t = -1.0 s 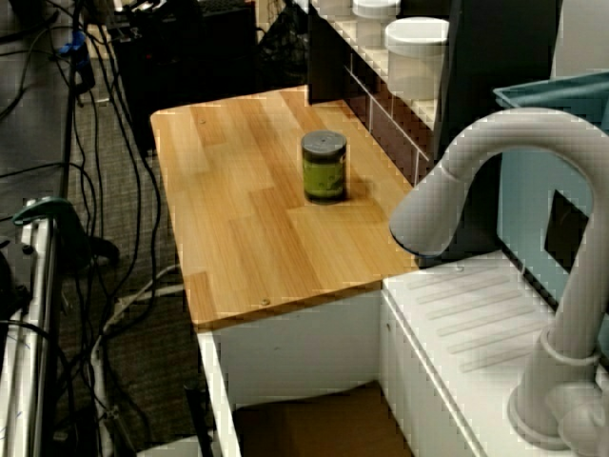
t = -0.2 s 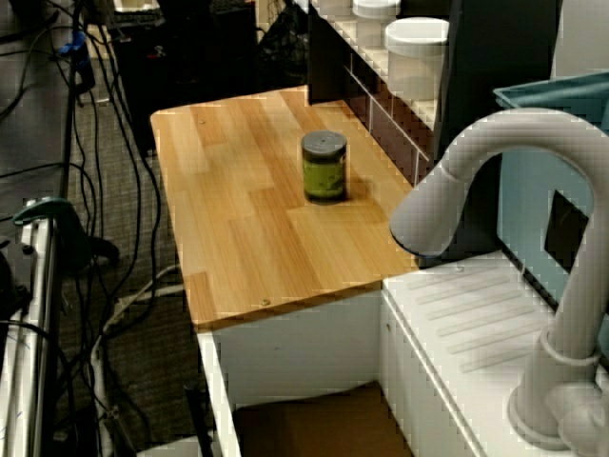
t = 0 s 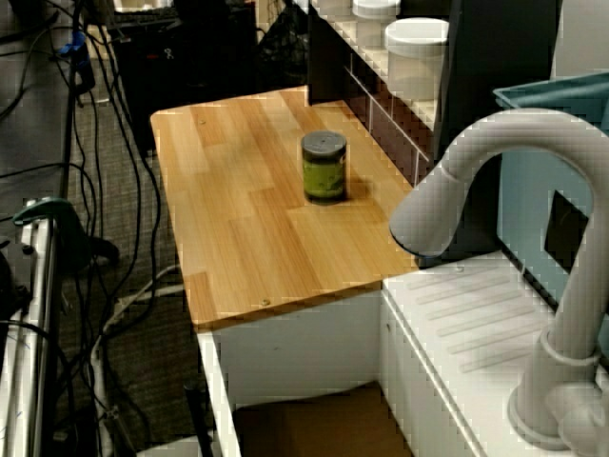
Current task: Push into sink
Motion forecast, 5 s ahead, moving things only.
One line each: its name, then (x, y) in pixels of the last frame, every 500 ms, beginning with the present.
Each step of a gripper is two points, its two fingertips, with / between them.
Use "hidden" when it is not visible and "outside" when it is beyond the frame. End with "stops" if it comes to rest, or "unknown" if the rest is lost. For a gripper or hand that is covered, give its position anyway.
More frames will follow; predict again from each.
green can with gray lid: (324, 168) (324, 168) (324, 168) (324, 168) (324, 168) (331, 179) (344, 192) (344, 192) (344, 193) (344, 196) (344, 199)
black robot gripper: (193, 82)/(227, 68) (220, 95)/(254, 80) (253, 115)/(287, 98) (275, 137)/(309, 121) (278, 162)/(315, 144) (276, 180)/(314, 162) (278, 192)/(318, 175) (270, 175)/(311, 159) (274, 165)/(315, 149) (289, 180)/(331, 163) (304, 194)/(346, 178)

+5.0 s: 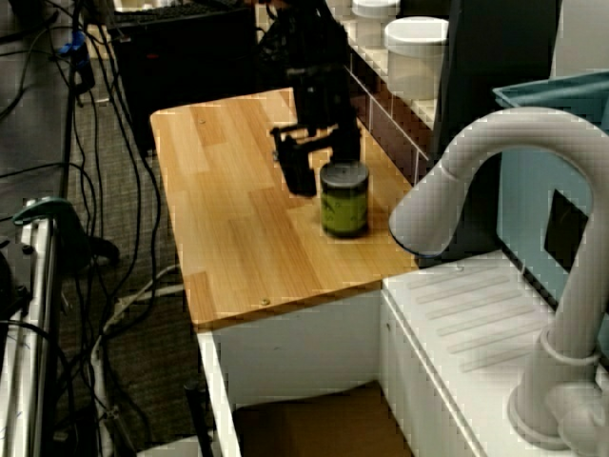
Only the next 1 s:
green can with gray lid: (344, 199) (332, 253) (363, 375)
black robot gripper: (304, 194)/(346, 178) (288, 248)/(341, 238) (274, 275)/(330, 268)

